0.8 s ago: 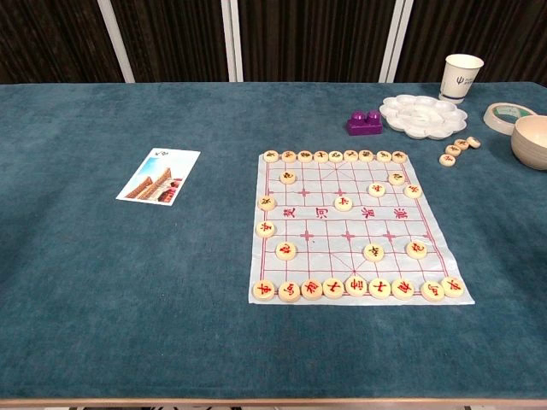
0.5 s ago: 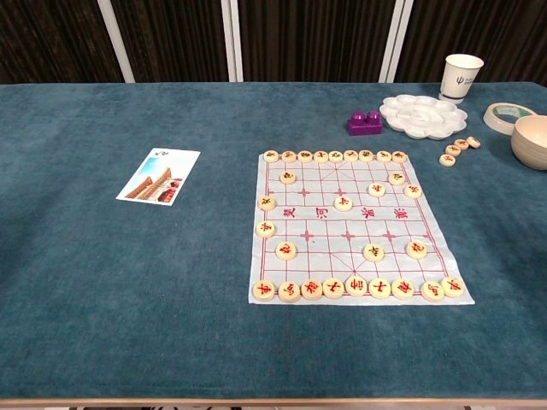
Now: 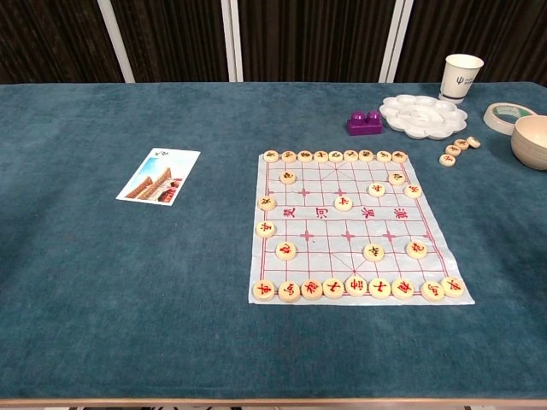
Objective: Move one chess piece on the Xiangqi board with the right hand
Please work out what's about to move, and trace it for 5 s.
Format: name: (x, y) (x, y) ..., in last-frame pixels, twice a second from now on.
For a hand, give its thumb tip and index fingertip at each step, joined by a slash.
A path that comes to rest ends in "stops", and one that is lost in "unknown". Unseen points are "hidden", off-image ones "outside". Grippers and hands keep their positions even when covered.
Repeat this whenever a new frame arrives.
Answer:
right robot hand: outside outside outside (409, 163)/(390, 121) (399, 172)/(382, 134) (388, 184)/(375, 153) (385, 192)/(376, 167) (381, 196)/(374, 176) (381, 199)/(374, 179) (381, 200)/(376, 181) (380, 201)/(377, 184)

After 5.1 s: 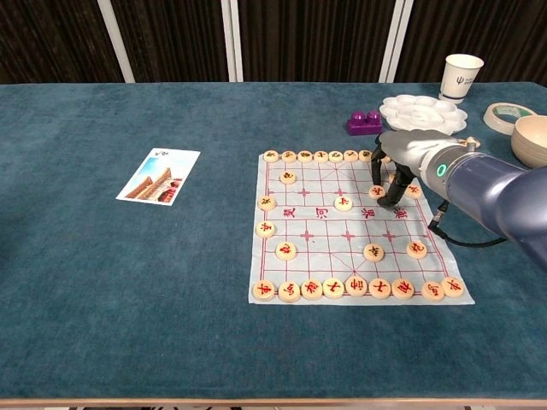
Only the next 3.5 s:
round wooden Xiangqi piece with red character: (377, 192) (380, 176) (377, 175) (376, 175) (376, 178) stops
right robot hand: (380, 202)/(377, 184) (383, 184)/(380, 167) (380, 183)/(377, 167) (378, 184)/(376, 168) (378, 185)/(376, 170) (379, 186)/(376, 170) (374, 171)/(366, 148) (439, 131)/(424, 86)

